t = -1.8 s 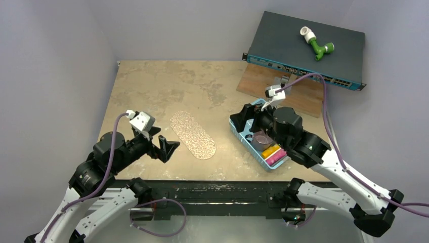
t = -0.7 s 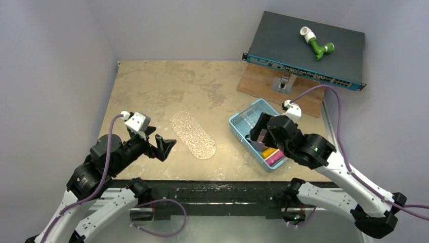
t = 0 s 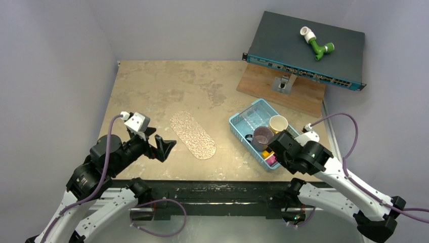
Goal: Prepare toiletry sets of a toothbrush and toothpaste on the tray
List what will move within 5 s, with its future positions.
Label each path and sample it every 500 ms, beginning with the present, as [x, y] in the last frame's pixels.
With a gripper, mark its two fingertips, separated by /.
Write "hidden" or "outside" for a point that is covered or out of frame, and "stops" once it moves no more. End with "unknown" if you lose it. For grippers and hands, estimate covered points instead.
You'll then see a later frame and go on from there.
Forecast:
light blue plastic basket: [266, 134] [266, 134] [266, 134] [266, 134] [258, 132] [239, 128] [223, 127] [222, 124] [221, 121] [222, 120] [223, 119]
clear textured oval tray: [192, 135] [192, 135] [192, 135] [192, 135] [192, 135] [188, 137] [182, 140] stops
clear acrylic toothbrush holder: [253, 117] [253, 117] [253, 117] [253, 117] [245, 116] [225, 117] [206, 119] [203, 119] [202, 117] stops
purple mug with black handle: [261, 138] [261, 138] [261, 138] [261, 138] [255, 135] [239, 133] [225, 131] [224, 128] [223, 125] [224, 123] [226, 122]
yellow mug with cream interior: [278, 126] [278, 126] [278, 126] [278, 126] [269, 122] [248, 116] [228, 113] [224, 109] [223, 107] stops
yellow toothpaste tube: [274, 148] [274, 148] [274, 148] [274, 148] [268, 144] [253, 138] [237, 133] [237, 126] [235, 124] stops
pink toothpaste tube: [277, 156] [277, 156] [277, 156] [277, 156] [271, 152] [258, 144] [245, 136] [245, 128] [243, 125] stops
robot's right gripper: [271, 148]/[286, 161] [277, 153]/[286, 163] [277, 158]/[284, 167] [276, 162]/[279, 165] [275, 161]/[275, 162] [264, 151]/[265, 151] [254, 142]/[254, 142] [254, 131]/[255, 131] [254, 129]/[255, 129] [256, 128]/[256, 128] [253, 121]/[264, 122]

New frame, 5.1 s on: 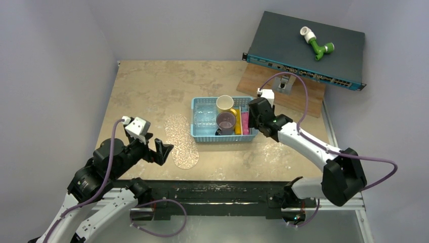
clear textured oval tray: [181, 141] [181, 141] [181, 141] [181, 141] [181, 141] [181, 141] [181, 141] [181, 141] [181, 141] [182, 145] [186, 151]
robot's left gripper: [153, 134]/[173, 145] [152, 134]/[172, 145] [144, 133]/[165, 142] [133, 134]/[156, 141] stops
robot's right gripper: [253, 121]/[264, 121] [229, 122]/[241, 120] [196, 141]/[207, 135] [173, 158]/[184, 151] [170, 165]/[180, 158] [169, 168]/[179, 161] [167, 172]/[177, 165] [166, 171]/[176, 165] [168, 170]/[178, 164] [174, 174]/[184, 168] [188, 177]/[199, 171]

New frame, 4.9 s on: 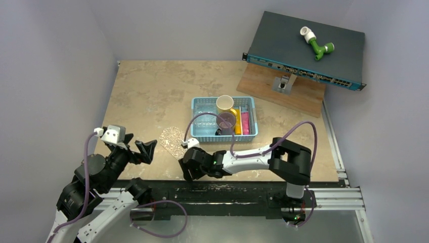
clear textured oval tray: [184, 150] [194, 156] [210, 160] [223, 162] [229, 163] stops
robot's right gripper: [185, 177]/[196, 171] [199, 177]/[211, 173] [220, 168]/[233, 169] [238, 165]/[252, 168] [242, 163]/[256, 166] [234, 149]/[249, 150] [225, 133]/[238, 132] [219, 120]/[228, 118] [204, 115]/[212, 113] stops

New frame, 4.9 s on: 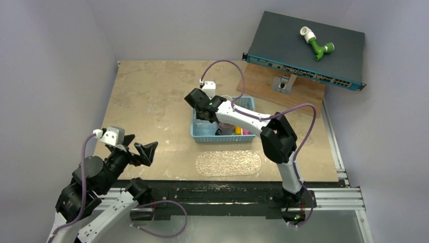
clear acrylic toothbrush holder: [205, 116] [205, 116] [205, 114] [203, 107] [206, 117] [218, 134] [229, 150] [230, 159] stops
robot's right gripper: [203, 114]/[210, 114] [206, 115]/[208, 115] [206, 113]/[207, 113] [206, 106]/[206, 106] [207, 115]/[208, 115] [225, 134]/[225, 134] [231, 152]/[232, 152] [232, 161]/[232, 161] stops

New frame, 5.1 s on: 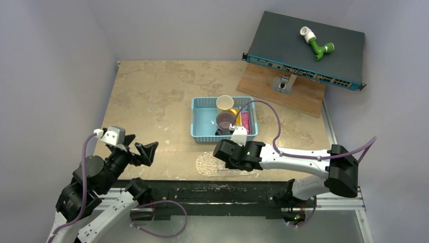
purple mug with black handle: [226, 122] [226, 122] [226, 122] [226, 122] [226, 122] [226, 122] [225, 124] [224, 124] [223, 122] [218, 122] [210, 123]
robot's right gripper: [228, 161]/[232, 161] [222, 153]/[228, 153] [221, 135]/[229, 133] [221, 125]/[230, 120] [221, 129]/[227, 122] [222, 133]/[227, 125] [222, 131]/[225, 127] [220, 131]/[222, 128] [219, 130]/[220, 129] [217, 121]/[218, 120] [206, 126]/[206, 126]

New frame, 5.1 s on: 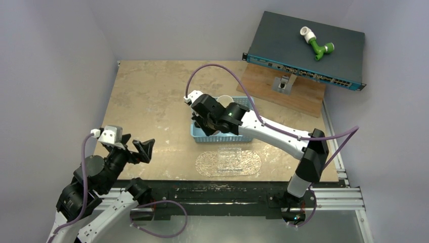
purple mug with black handle: [209, 124] [198, 139] [200, 154] [204, 159] stops
robot's left gripper: [131, 134]/[153, 139] [118, 137]/[142, 136] [112, 140]/[135, 136] [112, 140]/[135, 136] [112, 140]/[135, 136] [112, 140]/[135, 136] [112, 140]/[135, 136] [112, 140]/[135, 136] [112, 139]/[136, 136] stops
robot's right gripper: [205, 128]/[206, 127] [193, 144]/[194, 144] [192, 158]/[193, 157] [195, 164]/[196, 163] [195, 164]/[196, 164] [196, 165]/[197, 164] [195, 165]/[199, 162] [195, 163]/[200, 159] [199, 149]/[206, 145] [208, 119]/[216, 115] [212, 107]/[220, 105]

